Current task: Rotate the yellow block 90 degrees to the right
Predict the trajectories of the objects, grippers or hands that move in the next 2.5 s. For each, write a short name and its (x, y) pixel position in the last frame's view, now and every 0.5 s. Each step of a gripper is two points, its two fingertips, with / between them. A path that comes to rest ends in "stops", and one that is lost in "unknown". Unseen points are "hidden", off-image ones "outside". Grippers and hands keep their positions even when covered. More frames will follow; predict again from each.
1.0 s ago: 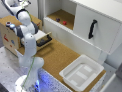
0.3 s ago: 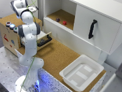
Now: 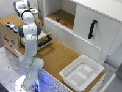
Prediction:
gripper: (31, 18)/(25, 21) (31, 20)/(26, 21) (29, 20)/(27, 21) (28, 19)/(26, 19) (28, 20)/(26, 20) (30, 21)/(28, 20)

